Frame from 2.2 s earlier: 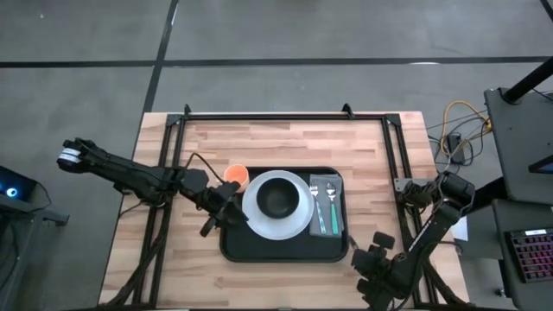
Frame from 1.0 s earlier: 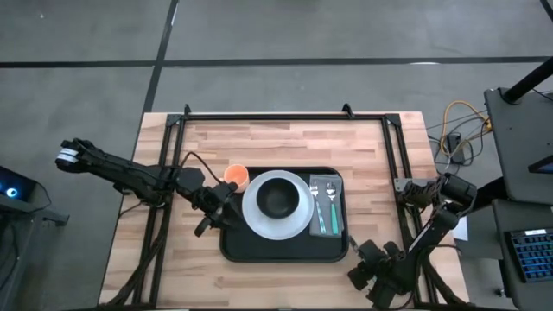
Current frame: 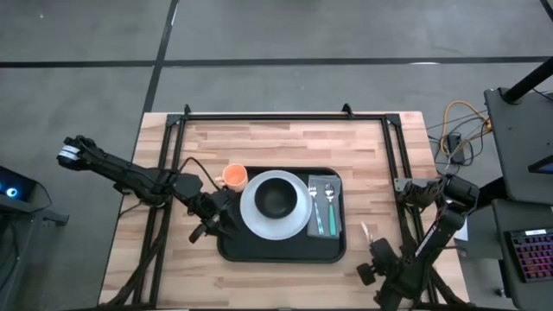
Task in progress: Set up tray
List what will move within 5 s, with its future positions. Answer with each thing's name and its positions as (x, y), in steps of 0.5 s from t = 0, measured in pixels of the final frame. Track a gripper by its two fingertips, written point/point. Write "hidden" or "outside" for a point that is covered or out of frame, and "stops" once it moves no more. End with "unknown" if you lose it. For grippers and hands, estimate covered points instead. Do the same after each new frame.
knife with teal handle: (373, 247) (359, 224) (326, 200) (326, 202) (324, 204) stops
robot's left gripper: (240, 231)/(235, 238) (245, 222)/(242, 229) (248, 211)/(245, 219) (247, 213)/(244, 221) (247, 214)/(244, 221) (246, 215)/(244, 222) (246, 215)/(243, 223) (226, 188)/(223, 197) (226, 173)/(226, 181) (209, 169)/(208, 177) (204, 179)/(202, 187)
robot's right gripper: (378, 259)/(379, 259) (361, 233)/(361, 233) (325, 210)/(325, 210) (325, 210)/(325, 210) (323, 207)/(323, 207) (322, 208)/(323, 208) (321, 206)/(325, 205) (345, 176)/(350, 175) (342, 173)/(347, 170) (354, 166)/(357, 164) (361, 170)/(363, 168)

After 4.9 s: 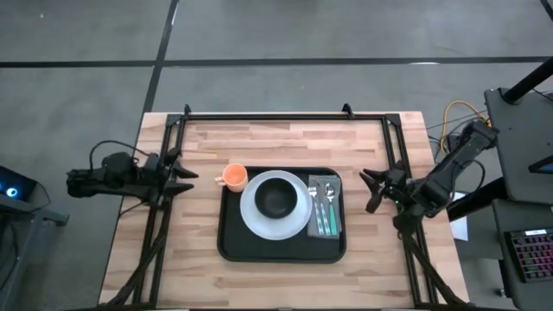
robot's left gripper: (203, 178)/(201, 186) (212, 169)/(213, 176) (215, 165)/(217, 172) (215, 165)/(217, 172) (215, 165)/(217, 172) (215, 165)/(217, 172) (215, 166)/(217, 172) (217, 169)/(218, 176) (213, 161)/(216, 167) (215, 165)/(217, 171) (216, 166)/(219, 172)
robot's right gripper: (360, 173)/(362, 170) (360, 172)/(362, 169) (358, 182)/(360, 179) (366, 195)/(367, 192) (368, 194)/(369, 191) (345, 196)/(345, 193) (339, 195)/(338, 193) (354, 182)/(353, 180) (352, 173)/(353, 171) stops

